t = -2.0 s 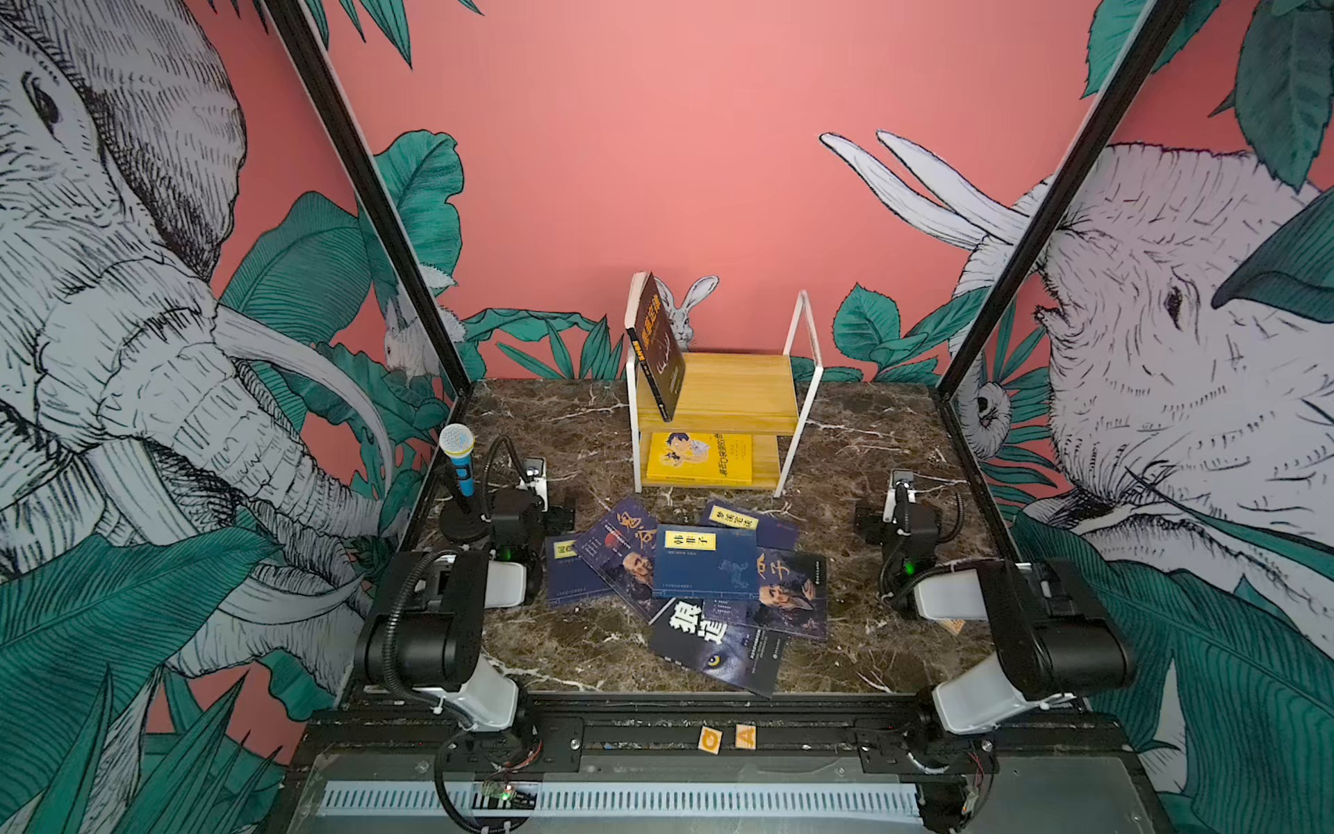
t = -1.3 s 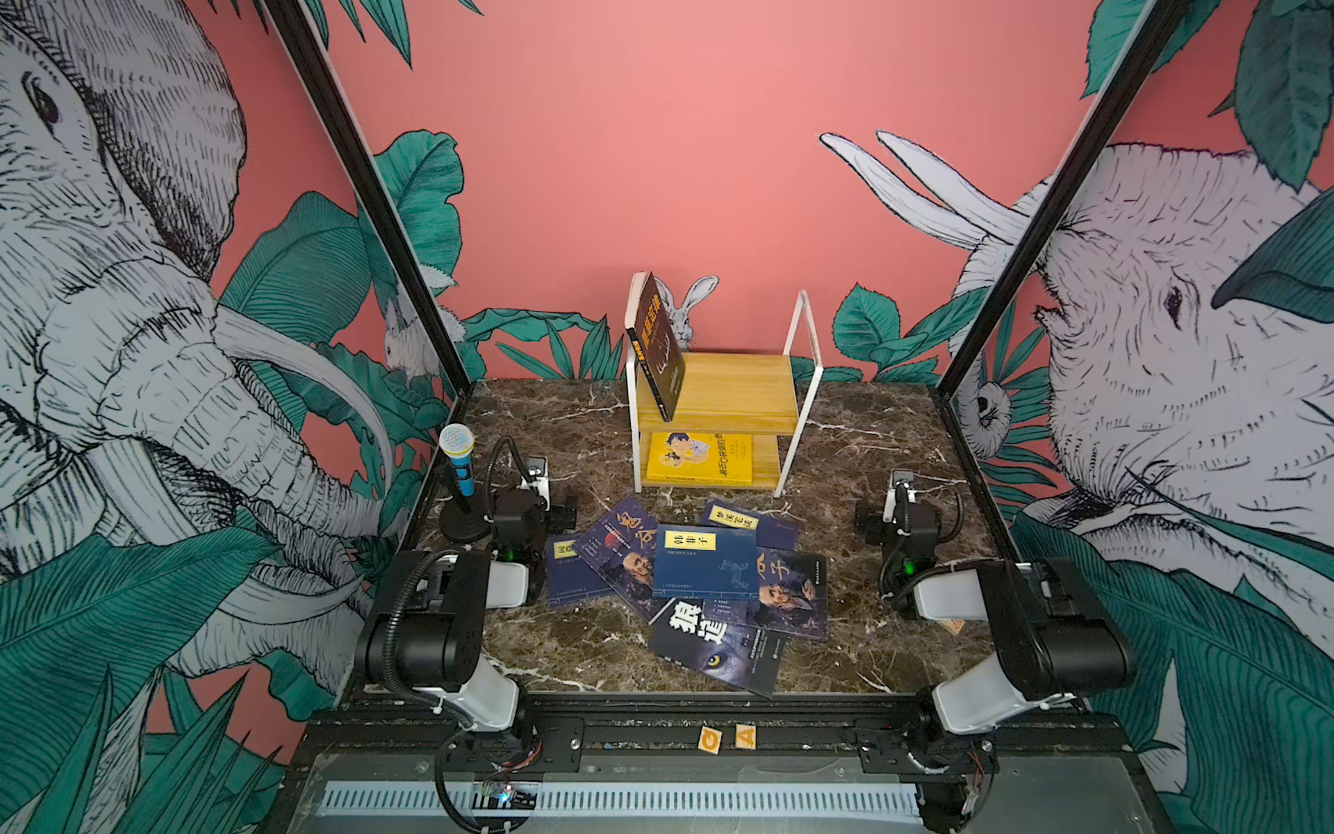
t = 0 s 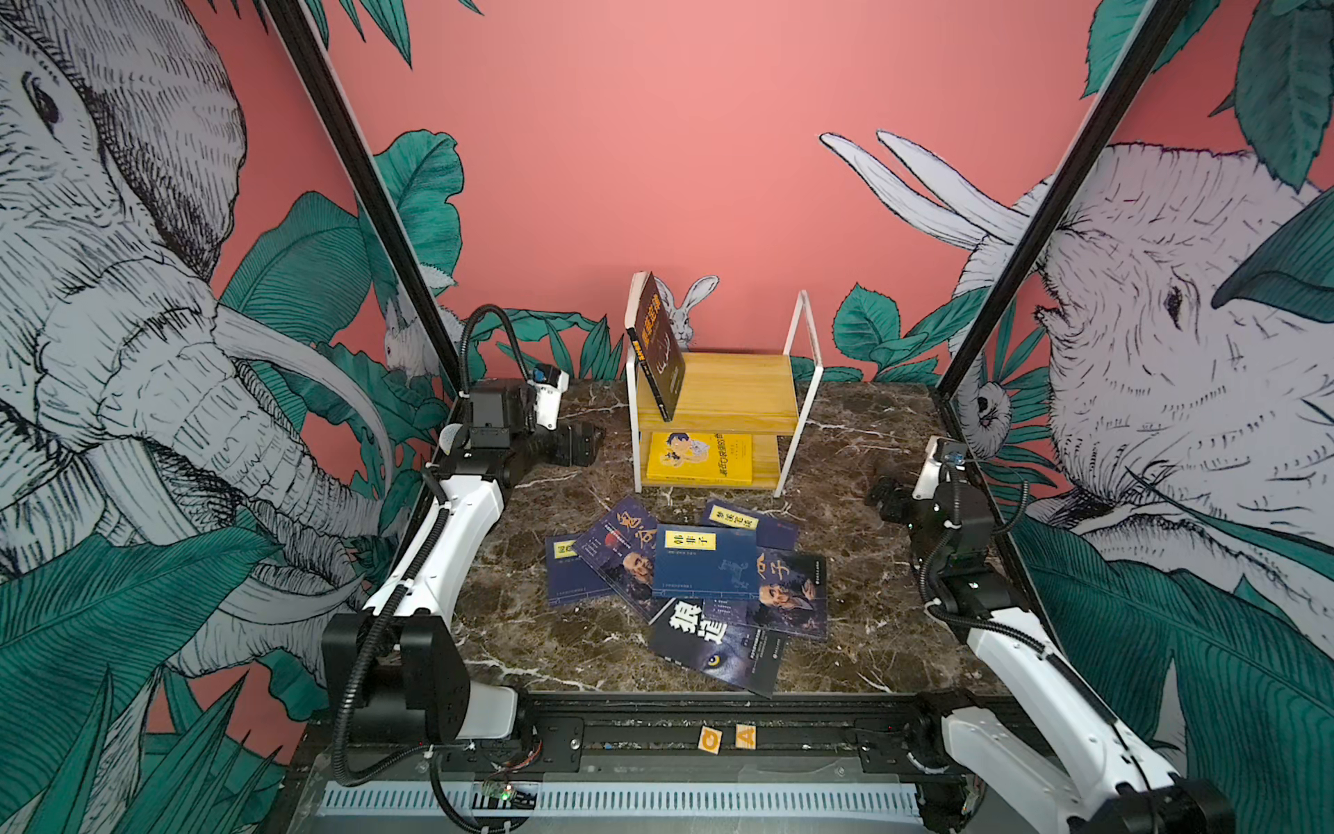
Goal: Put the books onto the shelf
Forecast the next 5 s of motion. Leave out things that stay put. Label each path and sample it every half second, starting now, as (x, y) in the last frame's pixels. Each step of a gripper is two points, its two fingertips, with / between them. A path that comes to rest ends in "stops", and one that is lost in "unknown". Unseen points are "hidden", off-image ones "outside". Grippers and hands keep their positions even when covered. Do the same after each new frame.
blue book with yellow label: (704, 563) (704, 563) (704, 563) (704, 563) (705, 562) (708, 558) (710, 549) (709, 536) (697, 519) (684, 502) (685, 500)
robot's left gripper: (559, 424)/(604, 431) (621, 508)/(649, 502) (638, 535)/(665, 522) (645, 548)/(672, 532) (655, 550)/(680, 536) (667, 547)/(681, 538) (674, 539)/(676, 538) (674, 521)/(675, 521) (641, 494)/(642, 493) stops
robot's right gripper: (876, 461)/(930, 473) (796, 517)/(828, 519) (768, 550)/(781, 550) (758, 564)/(758, 564) (751, 571)/(751, 571) (746, 567)/(746, 567) (751, 570)/(751, 570) (776, 540)/(794, 535) (741, 549)/(773, 516) (693, 559)/(714, 518) (676, 537)/(689, 512)

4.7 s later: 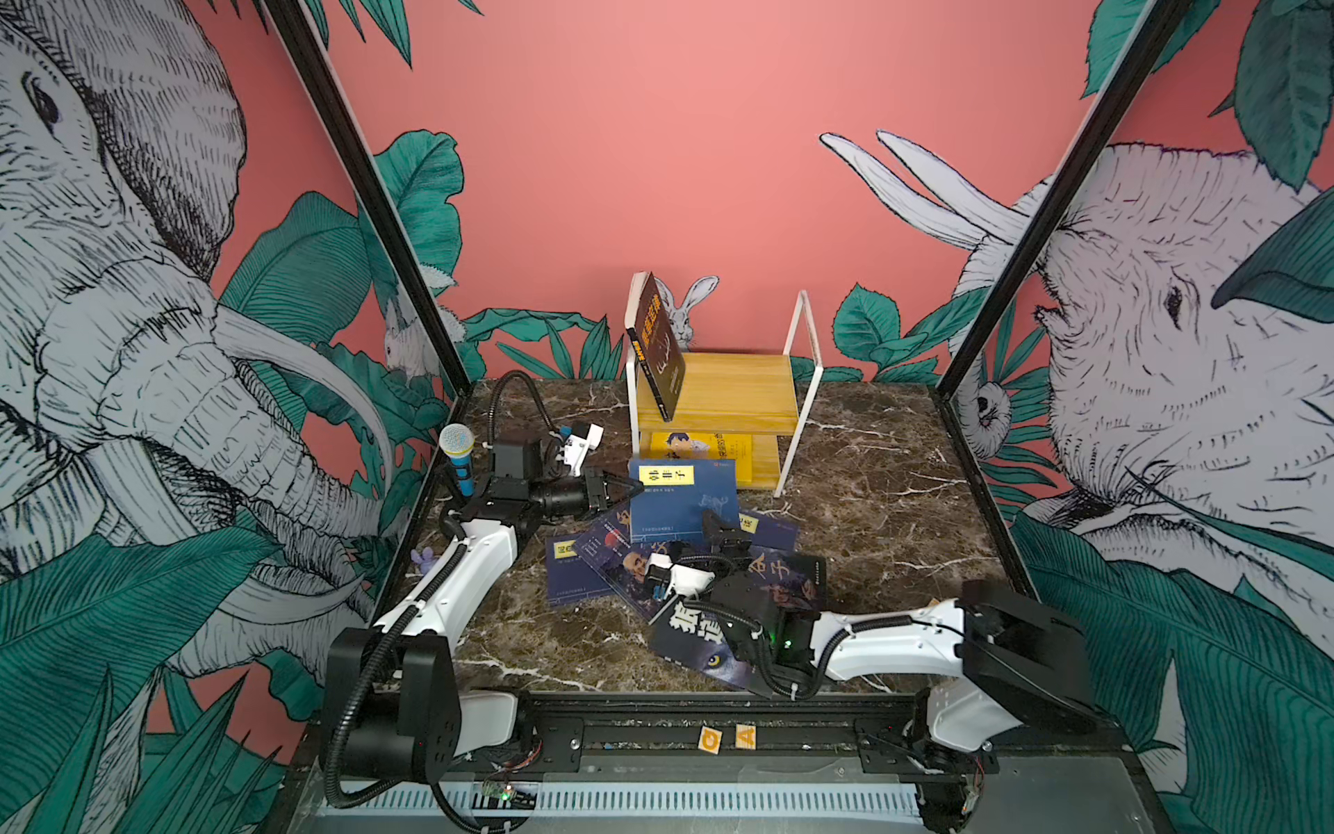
blue book with yellow label: (684, 500) (685, 500) (686, 500) (701, 465) (716, 430) (728, 368) (726, 348) (711, 347) (700, 350) (690, 352) (685, 352)
robot's left gripper: (640, 488)/(641, 487) (640, 486)/(641, 486) (637, 490)/(645, 484) (607, 483)/(631, 475) (565, 468)/(608, 486) (562, 494)/(602, 513) stops
robot's right gripper: (684, 550)/(704, 513) (673, 525)/(686, 506) (682, 508)/(684, 507) (703, 511)/(704, 509) (718, 468)/(721, 467) (740, 385)/(744, 384) (714, 369)/(717, 369) (707, 357)/(710, 358) (696, 364)/(699, 365) (682, 365)/(691, 366) (683, 360)/(687, 360)

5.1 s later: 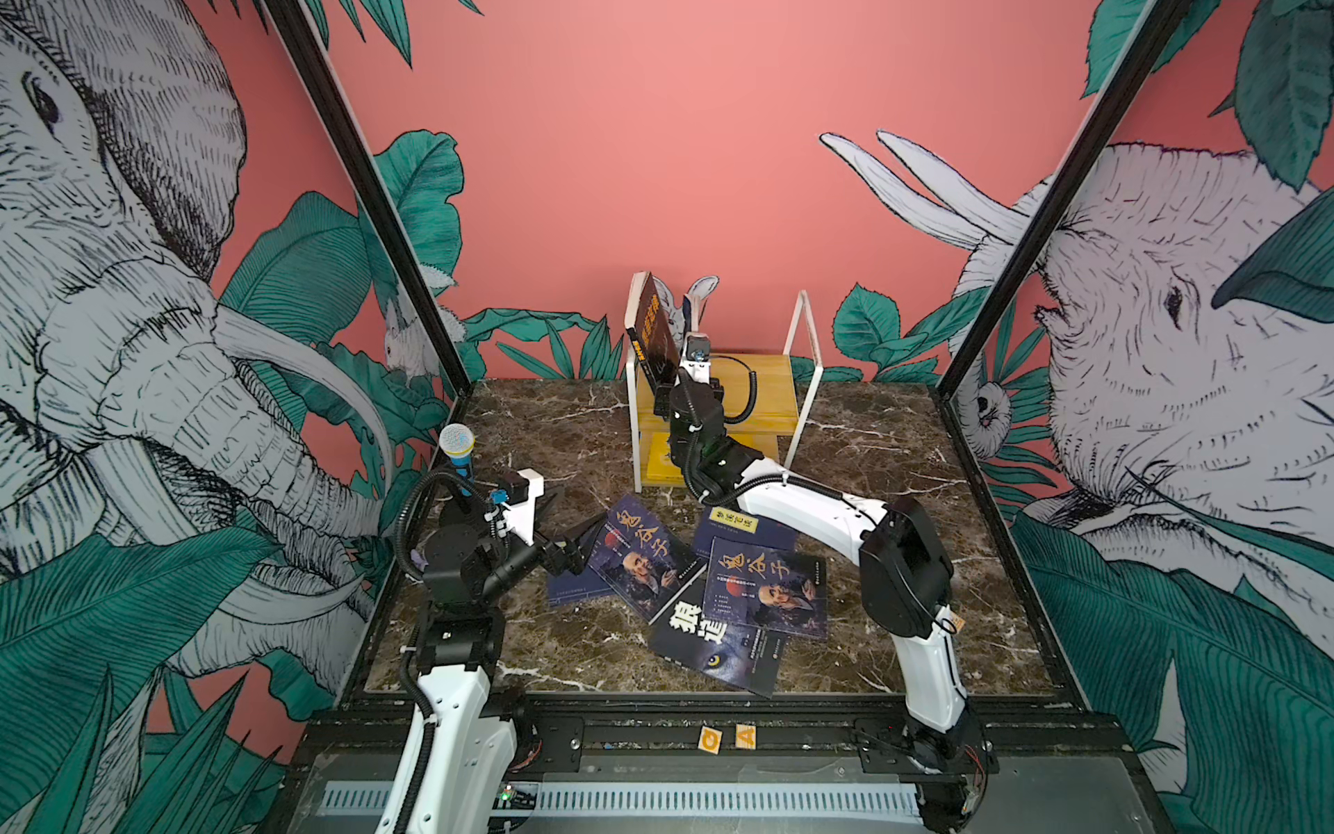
robot's left gripper: (566, 490)/(606, 515) (566, 489)/(606, 515) (566, 489)/(606, 515) (566, 489)/(606, 515) (566, 489)/(606, 515) (566, 490)/(605, 515) (564, 492)/(604, 516) (560, 510)/(603, 521) (576, 513)/(614, 512) (584, 505)/(617, 500) (591, 514)/(617, 508)
robot's right gripper: (682, 359)/(686, 359) (668, 359)/(685, 360) (657, 364)/(678, 362) (646, 366)/(669, 361) (643, 416)/(665, 406) (700, 400)/(715, 397) (727, 383)/(731, 383) (728, 421)/(748, 417) (711, 494)/(760, 473) (704, 548)/(745, 516) (683, 590)/(707, 546)

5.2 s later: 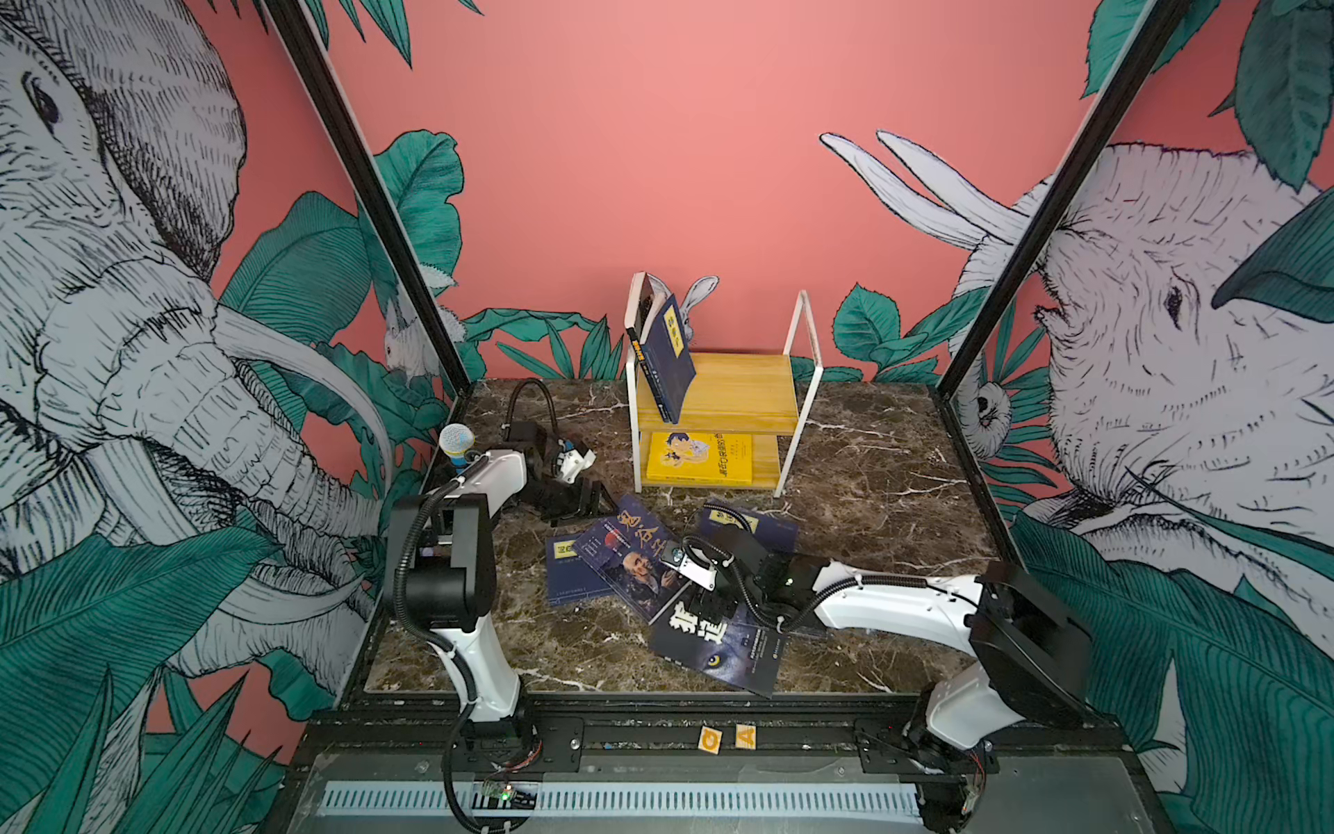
robot's right gripper: (684, 596)/(703, 550) (688, 609)/(697, 560) (678, 598)/(689, 551) (677, 596)/(689, 549) (677, 597)/(688, 549) (688, 596)/(701, 548) (702, 597)/(717, 549) (715, 608)/(731, 557) (657, 595)/(679, 547) (625, 604)/(647, 559) (639, 593)/(644, 581)

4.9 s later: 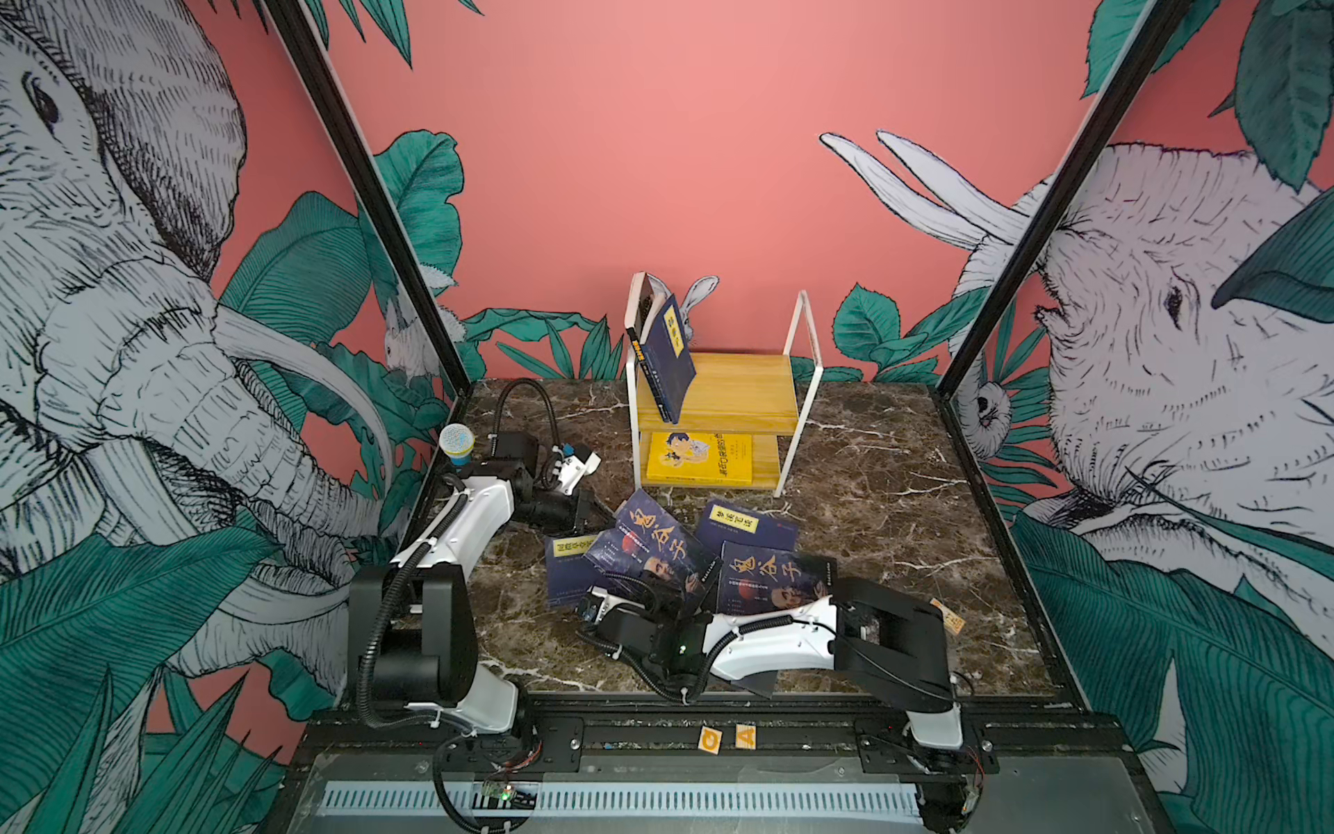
purple book with portrait: (648, 553) (639, 545) (634, 530) (632, 514) (645, 504) (630, 515) (625, 525) (625, 528) (625, 528) (667, 524) (695, 517)
robot's left gripper: (614, 523)/(614, 523) (586, 526)/(617, 521) (581, 518)/(610, 510) (578, 507)/(602, 493) (569, 519)/(593, 501) (591, 506)/(597, 480) (604, 494)/(605, 491) (605, 494)/(606, 491) (605, 494)/(606, 491) (597, 512)/(610, 494) (563, 510)/(598, 512)
robot's right gripper: (633, 605)/(647, 575) (643, 579)/(645, 575) (630, 551)/(632, 548) (635, 542)/(637, 539) (647, 534)/(649, 532) (631, 545)/(633, 543) (627, 556)/(629, 554) (624, 539)/(637, 523) (627, 529)/(640, 514) (669, 529)/(678, 514) (692, 524)/(698, 508)

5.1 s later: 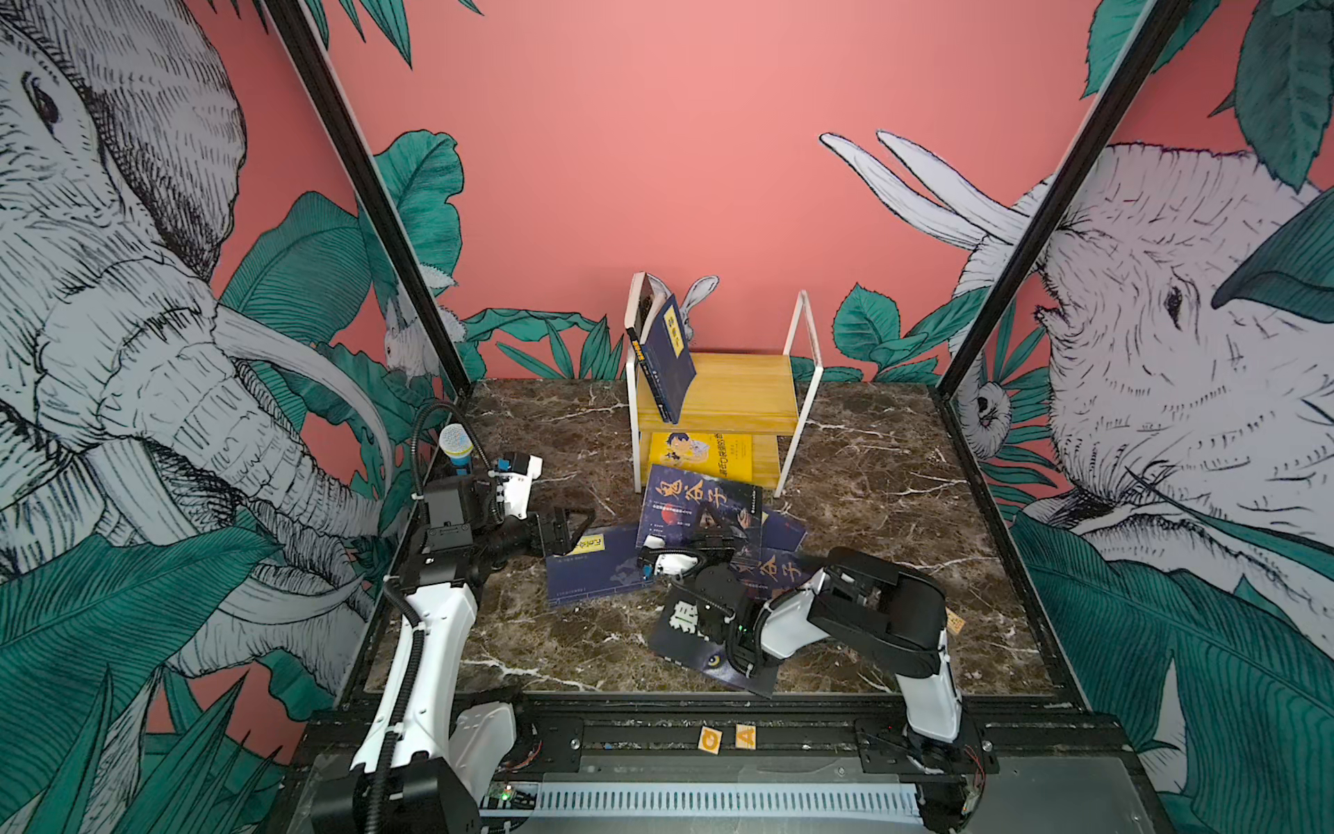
purple book with portrait: (700, 515) (709, 496) (705, 473) (700, 467) (698, 471) (697, 470) (700, 459) stops
robot's right gripper: (699, 520)/(705, 503) (706, 500)/(710, 482) (705, 476)/(708, 457) (697, 472)/(699, 451) (702, 492)/(703, 458) (698, 488)/(701, 452) (705, 467)/(706, 462) (703, 465)/(704, 460) (701, 485)/(705, 458) stops

